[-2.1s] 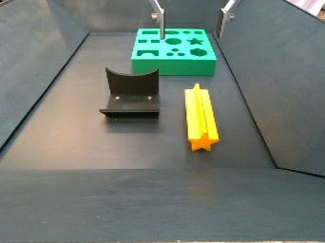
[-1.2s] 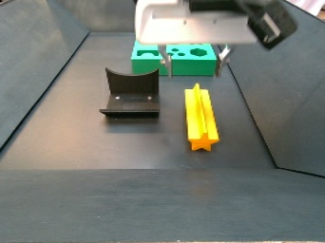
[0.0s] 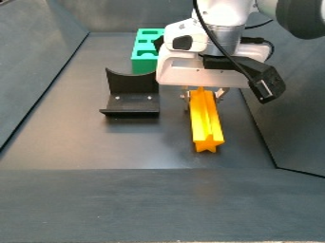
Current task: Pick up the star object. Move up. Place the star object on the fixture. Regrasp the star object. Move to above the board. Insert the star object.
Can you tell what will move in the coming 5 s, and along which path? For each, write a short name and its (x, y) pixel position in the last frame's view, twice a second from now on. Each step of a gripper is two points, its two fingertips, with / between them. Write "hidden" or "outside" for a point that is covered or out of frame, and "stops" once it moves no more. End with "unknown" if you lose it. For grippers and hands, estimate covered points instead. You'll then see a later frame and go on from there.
yellow star-shaped peg: (206, 120) (205, 119) (206, 119) (210, 100) (216, 73) (222, 46) (199, 35) (176, 29) (158, 29) (142, 30) (131, 32)
gripper: (190, 108)/(206, 108) (190, 107)/(206, 108) (190, 108)/(206, 108) (192, 91)/(209, 91) (193, 71)/(212, 72) (198, 42)/(218, 44) (184, 31)/(202, 33) (168, 28)/(185, 29) (151, 22)/(168, 23) (135, 18)/(153, 19) (123, 15)/(141, 15)

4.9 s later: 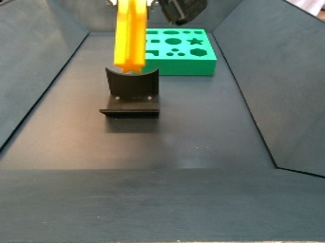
yellow star-shaped peg: (131, 31) (133, 33) (134, 55) (133, 71) (133, 74) stops
gripper: (123, 16)/(142, 16) (124, 13)/(143, 13) (126, 37)/(143, 36) (121, 57)/(149, 57) (113, 37)/(150, 38) (109, 9)/(150, 10) outside outside outside outside outside

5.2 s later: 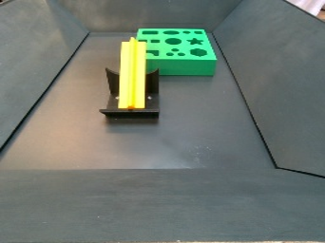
yellow star-shaped peg: (133, 74) (133, 74) (133, 74) (133, 74) (133, 72) (138, 60) (149, 34) (157, 15) (163, 3) hidden hidden
gripper: outside outside (106, 3)/(149, 1) (110, 36)/(149, 34) (114, 60)/(150, 59) (131, 49)/(147, 48) (140, 19)/(157, 18) outside outside outside outside

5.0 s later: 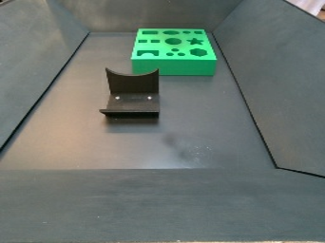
yellow star-shaped peg: hidden hidden hidden hidden hidden (189, 7) (193, 13) (195, 15) stops

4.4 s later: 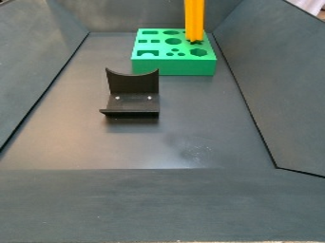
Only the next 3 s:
yellow star-shaped peg: (194, 15) (194, 16) (194, 17) (194, 19) (193, 25) (193, 30) (193, 30)
gripper: outside outside outside (190, 1)/(201, 2) (190, 11)/(200, 14) (190, 17)/(200, 20) (191, 18)/(203, 20)

